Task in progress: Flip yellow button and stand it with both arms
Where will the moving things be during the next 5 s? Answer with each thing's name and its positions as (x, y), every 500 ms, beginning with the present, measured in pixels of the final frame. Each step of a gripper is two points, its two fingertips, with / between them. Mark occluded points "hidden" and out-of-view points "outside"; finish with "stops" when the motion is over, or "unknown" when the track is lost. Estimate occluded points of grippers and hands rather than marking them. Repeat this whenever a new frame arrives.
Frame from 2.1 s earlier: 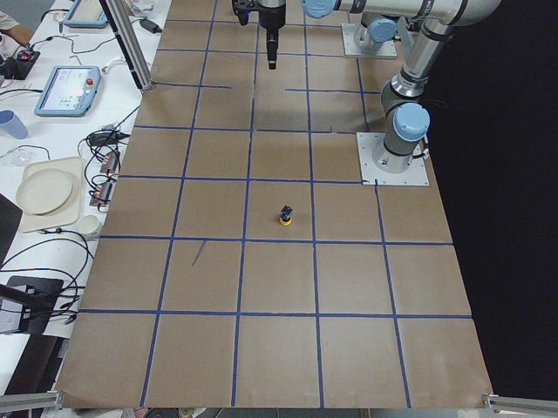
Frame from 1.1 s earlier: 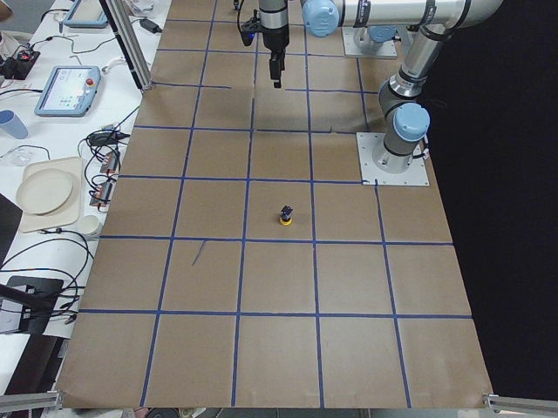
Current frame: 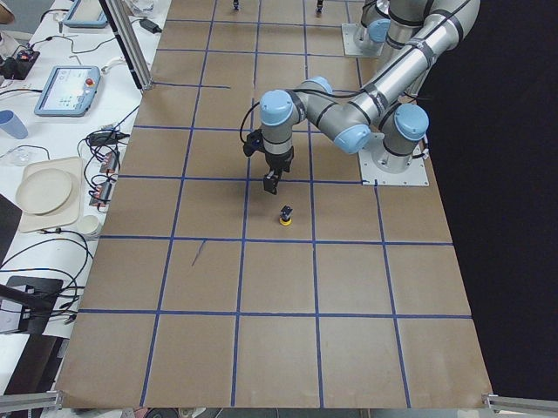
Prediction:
robot's left gripper: (275, 192)/(287, 172) (277, 211)/(288, 190) (277, 218)/(289, 197) (279, 219)/(291, 200) (284, 222)/(294, 204) (285, 221)/(292, 208) (280, 214)/(286, 205) (279, 179)/(285, 170) (273, 110)/(278, 100) (276, 48)/(279, 37) (283, 9)/outside

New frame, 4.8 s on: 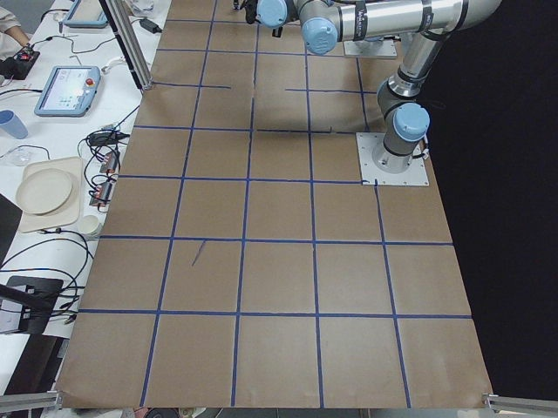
robot's left gripper: (280, 25)/(282, 12) outside outside outside outside outside stops

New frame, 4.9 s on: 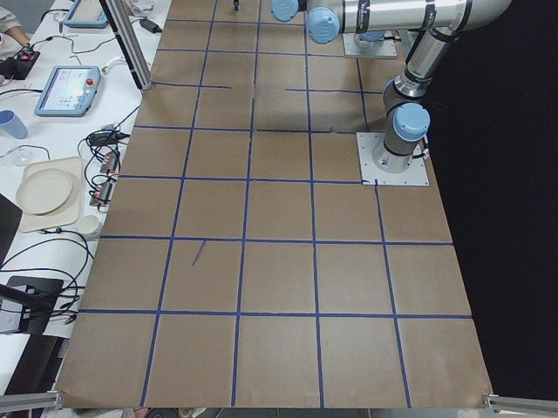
robot's left gripper: outside outside outside outside (278, 18)/outside (258, 41)/(261, 18) (254, 65)/(257, 49) stops

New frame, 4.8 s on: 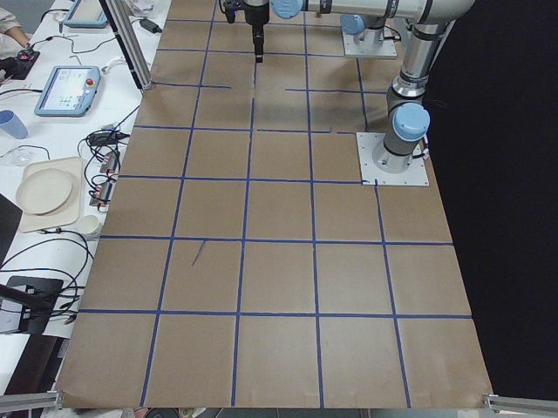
robot's right gripper: outside outside outside (277, 3)/(270, 1) (280, 3)/(268, 1) outside outside outside outside outside outside

